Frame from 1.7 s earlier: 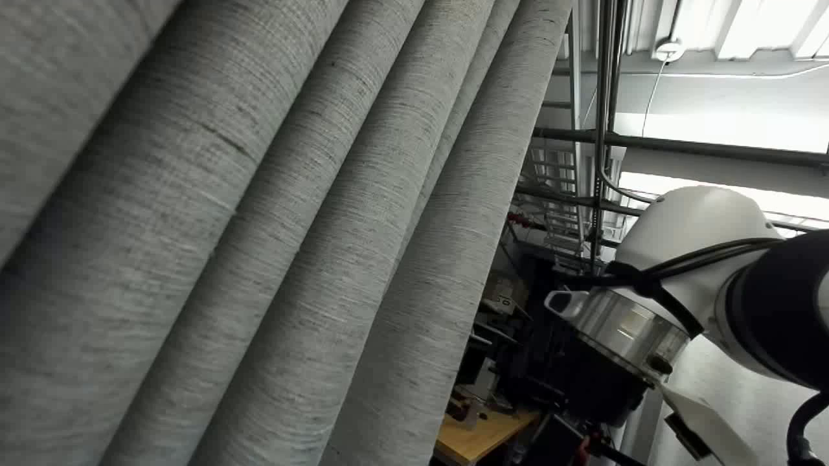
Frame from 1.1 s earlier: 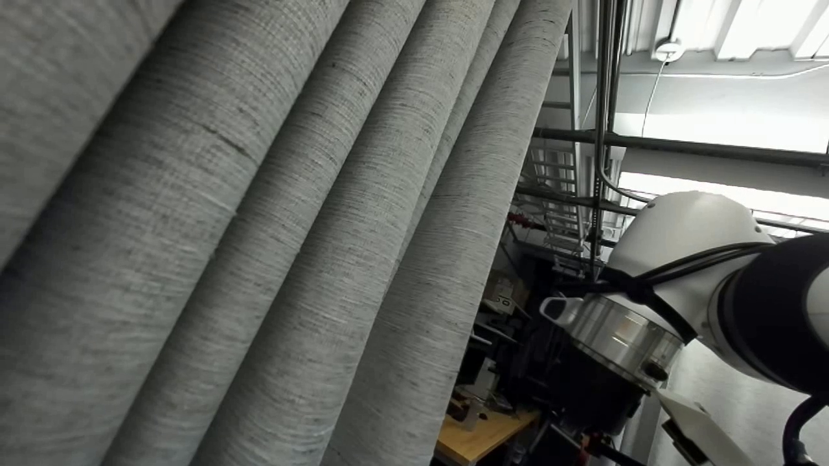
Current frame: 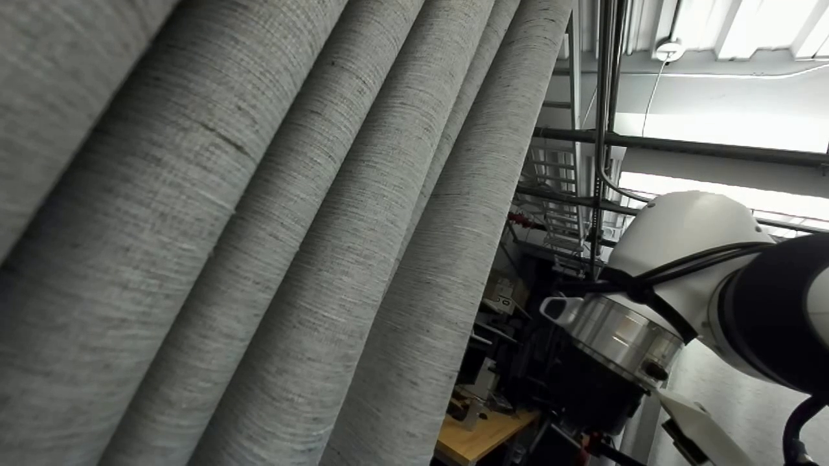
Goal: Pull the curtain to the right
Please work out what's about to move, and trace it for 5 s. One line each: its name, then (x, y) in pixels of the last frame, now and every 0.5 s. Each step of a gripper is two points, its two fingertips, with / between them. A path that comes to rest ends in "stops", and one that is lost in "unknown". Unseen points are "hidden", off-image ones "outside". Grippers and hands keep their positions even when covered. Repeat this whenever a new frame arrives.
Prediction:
gripper: outside (514, 459)/outside (484, 409)/(459, 428) (438, 317)/(408, 320) (432, 317)/(401, 319) (416, 312)/(383, 310) (392, 270)/(359, 259) (380, 243)/(354, 233) (372, 237)/(366, 235) (407, 253)/(407, 253) (492, 278)/(492, 277)

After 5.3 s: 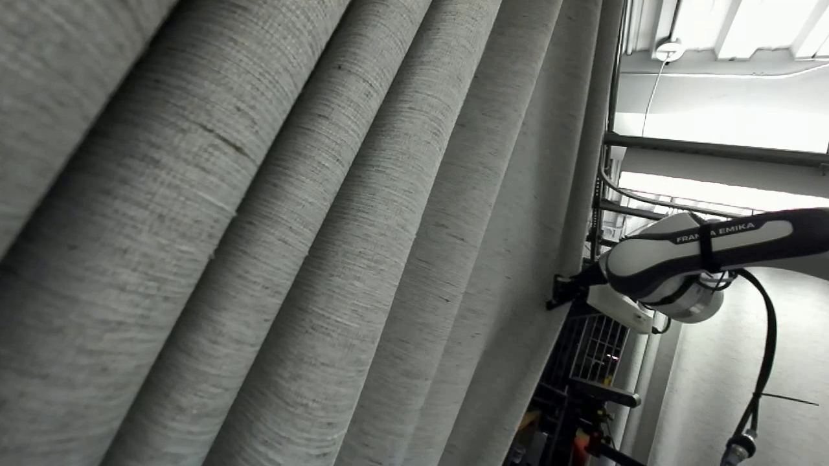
grey curtain: (290, 223) (310, 229) (289, 225) (277, 222) (299, 225) (297, 228) (282, 224) (302, 227) (324, 232) (311, 229) (296, 226)
gripper: (549, 307)/(548, 307) (594, 319)/(594, 318) (530, 310)/(530, 309) (516, 307)/(516, 307) (582, 320)/(581, 320) (564, 317)/(564, 317) (512, 308)/(511, 308) (584, 319)/(584, 319) (642, 324)/(642, 324) (603, 322)/(603, 322) (545, 318)/(545, 318)

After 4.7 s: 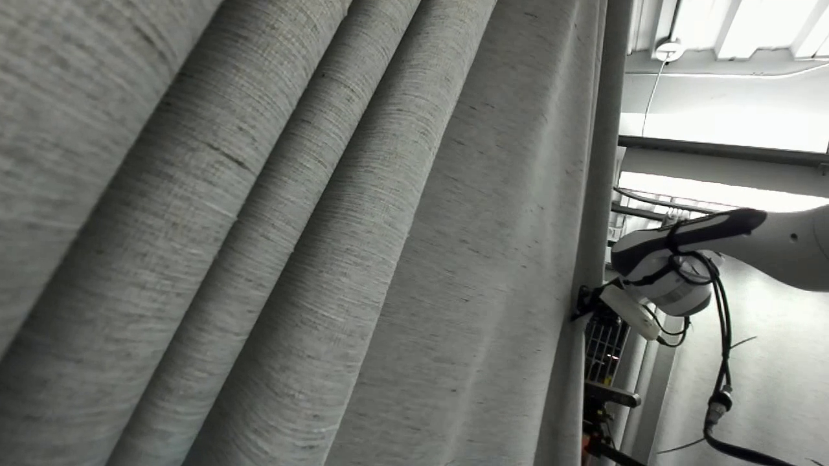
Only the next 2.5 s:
grey curtain: (303, 228) (293, 225) (284, 223) stops
gripper: (575, 320)/(575, 320) (538, 317)/(538, 317) (528, 317)/(528, 316) stops

